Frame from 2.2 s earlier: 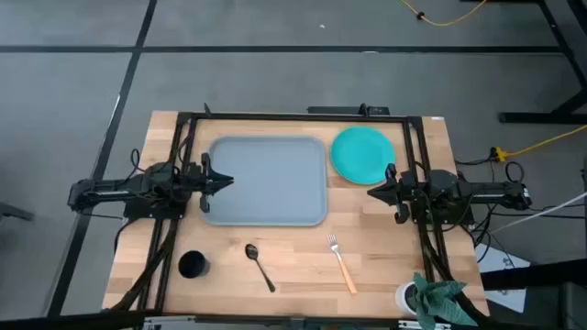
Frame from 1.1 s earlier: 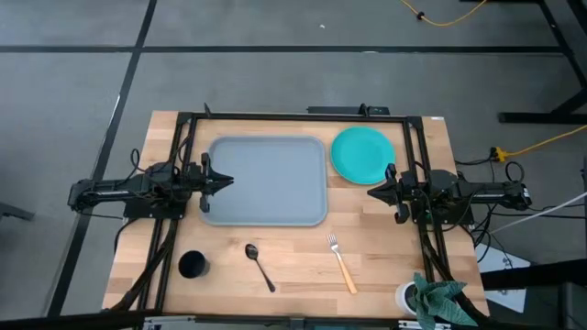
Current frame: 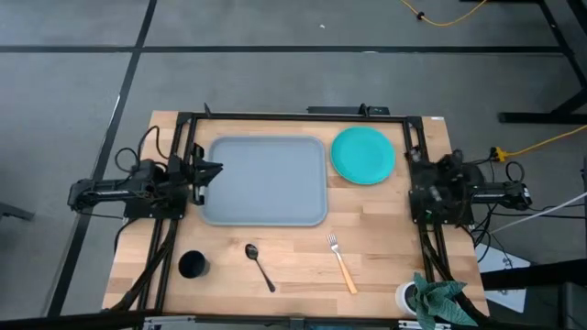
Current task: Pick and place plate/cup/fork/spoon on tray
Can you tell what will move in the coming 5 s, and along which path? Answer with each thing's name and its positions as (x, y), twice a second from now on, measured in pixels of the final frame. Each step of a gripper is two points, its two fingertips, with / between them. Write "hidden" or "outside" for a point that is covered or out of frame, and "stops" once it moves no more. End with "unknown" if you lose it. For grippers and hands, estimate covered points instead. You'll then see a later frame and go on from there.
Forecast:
black cup: (194, 264) (194, 264) (194, 264) (194, 264) (194, 264) (194, 264) (194, 264) (194, 264) (194, 264) (195, 264) (208, 263)
robot's left gripper: (223, 166)/(223, 168) (221, 198)/(219, 201) (212, 234)/(211, 236) (200, 236)/(200, 238) (222, 221)/(223, 223) (223, 221)/(224, 225) (220, 240)/(220, 246) (210, 244)/(208, 251) (201, 248)/(198, 255) (211, 250)/(209, 258) (207, 255)/(207, 256)
robot's right gripper: (415, 163)/(414, 162) (401, 169)/(401, 168) (385, 175)/(384, 174) (381, 177)/(380, 176) (378, 179)/(378, 178) (378, 179)/(378, 178) (376, 180)/(375, 179) (374, 181)/(373, 180) stops

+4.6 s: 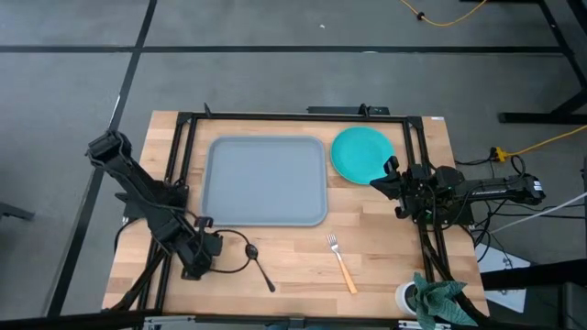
black cup: (195, 264) (211, 263) (239, 176) (247, 146) (235, 145) (224, 150) stops
robot's left gripper: (211, 250)/(209, 257) (210, 255)/(210, 255) (242, 160)/(242, 160) (247, 136)/(247, 136) (227, 143)/(227, 143) (219, 149)/(219, 149) (218, 146)/(218, 146) (217, 146)/(218, 147) (218, 146)/(219, 148) stops

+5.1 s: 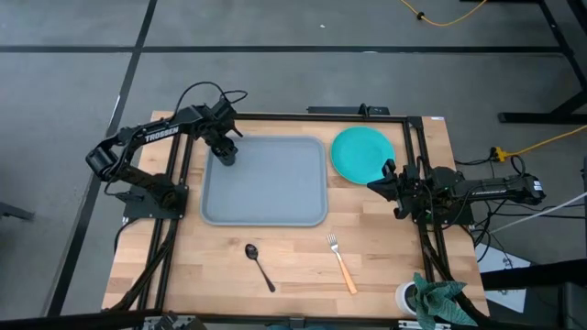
robot's left gripper: (220, 142)/(223, 146) (216, 133)/(220, 137) (216, 149)/(219, 154) (229, 176)/(231, 180) (239, 183)/(239, 189) (236, 204)/(234, 210) (236, 206)/(234, 213) (233, 198)/(232, 205) stops
robot's right gripper: (368, 186)/(368, 185) (368, 186)/(368, 185) (368, 186)/(368, 185) (368, 186)/(368, 185) (367, 187)/(367, 186) (366, 188)/(366, 187) (365, 188)/(365, 187) (364, 189)/(364, 189) (381, 170)/(381, 169) (355, 177)/(355, 176) (349, 179)/(351, 171)

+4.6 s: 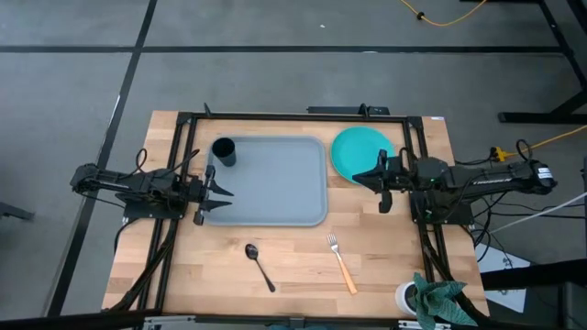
teal plate: (362, 155) (362, 155) (362, 155) (362, 155) (362, 155) (362, 155) (365, 152) (368, 149) (339, 141) (296, 157) (274, 175)
robot's right gripper: (352, 178)/(352, 177) (349, 180)/(351, 172) (344, 176)/(347, 168) (340, 206)/(340, 197) (350, 195)/(352, 187) (355, 189)/(358, 181) (358, 184)/(361, 177) (361, 176)/(361, 175) (343, 162)/(343, 162) (295, 189)/(295, 189) (282, 201)/(282, 201)

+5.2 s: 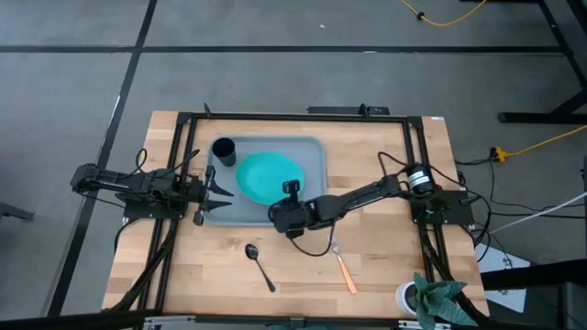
robot's right gripper: (279, 203)/(279, 203) (274, 210)/(274, 208) (274, 210)/(273, 208) (270, 210)/(269, 208) (270, 211)/(269, 209) (270, 209)/(270, 206) (270, 206)/(270, 203) (272, 207)/(272, 203) (297, 212)/(297, 208) (336, 231)/(337, 227) (332, 241)/(334, 238)

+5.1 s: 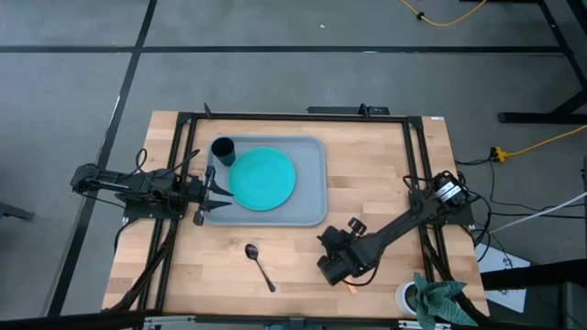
fork with wooden handle: (342, 264) (342, 264) (342, 264) (341, 265) (332, 263) (325, 242) (320, 216) (315, 190) (315, 184) stops
robot's right gripper: (331, 243)/(334, 240) (338, 253)/(341, 251) (339, 270)/(346, 264) (337, 274)/(343, 268) (333, 265)/(335, 263) (320, 245)/(322, 243) (309, 193)/(312, 192) (312, 188)/(314, 188) stops

